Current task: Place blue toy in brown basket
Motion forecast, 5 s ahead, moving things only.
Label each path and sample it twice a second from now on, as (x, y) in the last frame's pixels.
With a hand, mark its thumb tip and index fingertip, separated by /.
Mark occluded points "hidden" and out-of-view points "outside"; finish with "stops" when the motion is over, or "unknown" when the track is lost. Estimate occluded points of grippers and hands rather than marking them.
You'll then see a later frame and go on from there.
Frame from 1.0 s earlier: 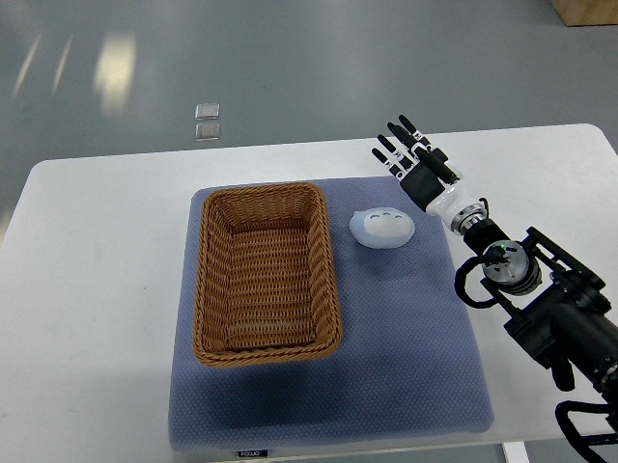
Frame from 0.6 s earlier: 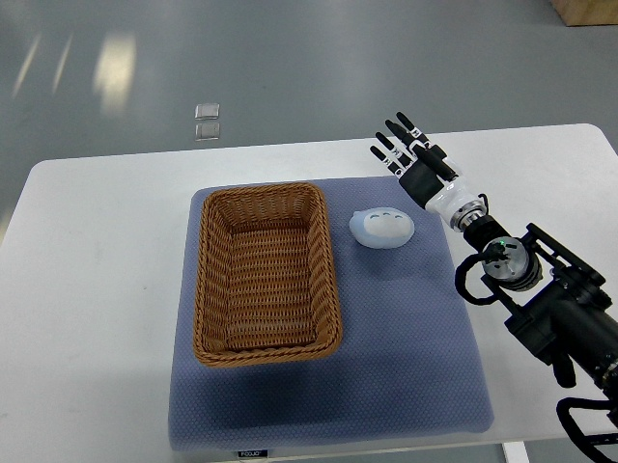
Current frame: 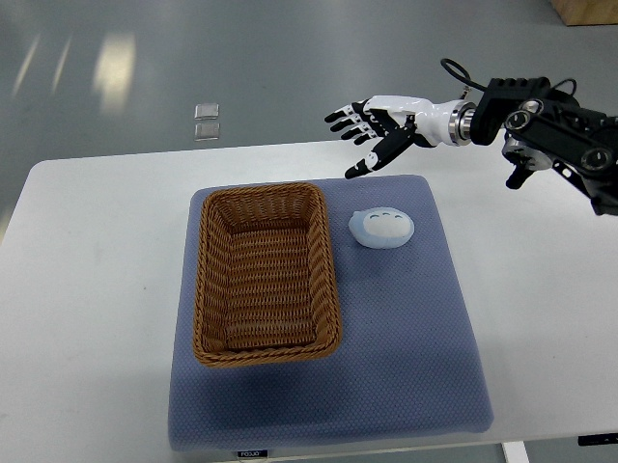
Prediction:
blue plush toy: (382, 228) (382, 228) (380, 228) (381, 208) (344, 178) (281, 211) (263, 250) (275, 265) (271, 273) (255, 285) (256, 311)
five-fingered robot hand: (348, 176)/(326, 120) (386, 231)/(347, 189) (392, 254)/(354, 211) (380, 220)/(362, 184) (341, 188)/(326, 150) (278, 222)/(259, 184) (261, 261)/(240, 225) (274, 278)/(253, 243) (272, 270)/(246, 236) (265, 210)/(241, 182) (293, 128)/(282, 99)

